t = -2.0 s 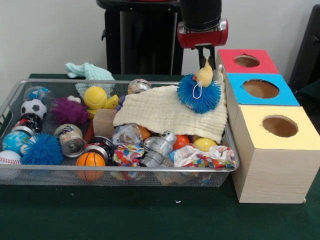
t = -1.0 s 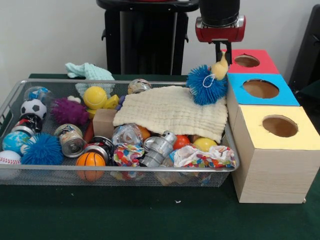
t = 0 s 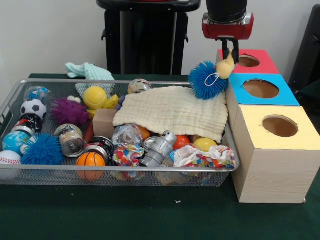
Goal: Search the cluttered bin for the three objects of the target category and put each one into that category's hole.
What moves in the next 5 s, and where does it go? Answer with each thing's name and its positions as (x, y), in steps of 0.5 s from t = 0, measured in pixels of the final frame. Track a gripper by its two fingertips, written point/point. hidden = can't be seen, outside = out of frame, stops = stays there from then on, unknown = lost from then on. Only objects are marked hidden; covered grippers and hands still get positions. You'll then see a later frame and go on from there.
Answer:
yellow plush duck: (226, 67) (226, 67) (226, 64) (209, 73) (190, 87) stops
blue spiky ball: (209, 80) (209, 80) (209, 79) (191, 82) (175, 83) stops
gripper: (228, 62)/(227, 62) (228, 62)/(228, 62) (228, 60)/(228, 60) (235, 58)/(219, 57) (237, 56)/(221, 54) (233, 57)/(217, 55) (216, 63)/(200, 61) (201, 76)/(185, 74) (195, 82)/(177, 80) (189, 88)/(172, 86) (179, 93)/(162, 90)

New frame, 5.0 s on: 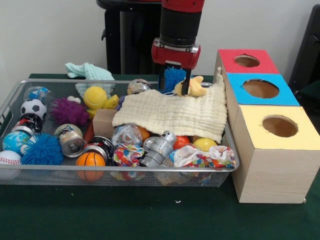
yellow plush duck: (190, 87) (190, 87) (191, 87) (193, 87) (196, 87) (199, 88) (200, 88) (199, 87) (195, 88) stops
gripper: (178, 93)/(162, 90) (182, 94)/(166, 92) (192, 93)/(175, 91) (197, 89)/(181, 88) (202, 87)/(185, 86) (203, 87)/(186, 85) (193, 86)/(193, 86) (194, 83)/(194, 83) (199, 65)/(199, 65) (200, 60)/(200, 60) (212, 62)/(196, 62)

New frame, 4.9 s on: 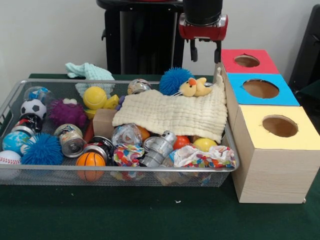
gripper: (210, 61)/(195, 61) (213, 67)/(197, 66) (206, 74)/(190, 73) (201, 75)/(185, 75) (199, 76)/(183, 75) (196, 82)/(180, 81) (198, 80)/(181, 79) (199, 79)/(182, 78) (200, 82)/(182, 81) stops

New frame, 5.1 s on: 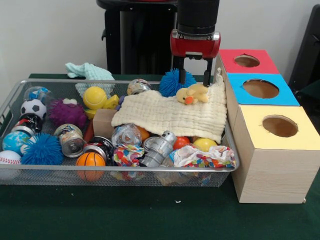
yellow plush duck: (193, 94) (193, 95) (193, 99) (192, 119) (190, 132) stops
gripper: (200, 85)/(182, 84) (200, 86)/(182, 85) (201, 87)/(183, 86) (201, 89)/(183, 88) (201, 91)/(182, 90) (200, 96)/(181, 95) (199, 101)/(179, 99) (198, 107)/(178, 105) (189, 120)/(169, 119) (184, 126)/(166, 125) (182, 127)/(163, 126)

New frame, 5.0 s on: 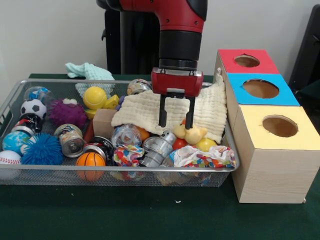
yellow plush duck: (190, 132) (190, 132) (190, 132) (190, 132) (188, 130) (186, 129) (180, 130) (177, 127) (161, 107) (162, 98) (175, 96)
gripper: (182, 127)/(163, 126) (180, 128)/(160, 127) (197, 129)/(178, 129) (206, 127)/(187, 127) (205, 125)/(187, 125) (197, 127)/(179, 126) (181, 127)/(180, 127) (177, 124)/(177, 124) (162, 106)/(162, 106) (161, 95)/(161, 95) (173, 94)/(173, 94)

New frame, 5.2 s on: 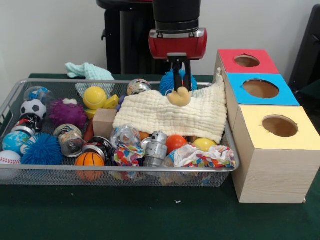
yellow plush duck: (180, 95) (191, 91) (202, 87) (217, 76) (232, 54) (244, 47) (245, 52) (242, 58) stops
gripper: (181, 91)/(181, 91) (191, 88)/(191, 88) (197, 86)/(197, 86) (214, 74)/(214, 74) (231, 49)/(231, 49) (243, 40)/(243, 40) (242, 51)/(242, 51) (240, 56)/(240, 56) (240, 57)/(240, 57) (239, 57)/(239, 57) (242, 55)/(242, 55)

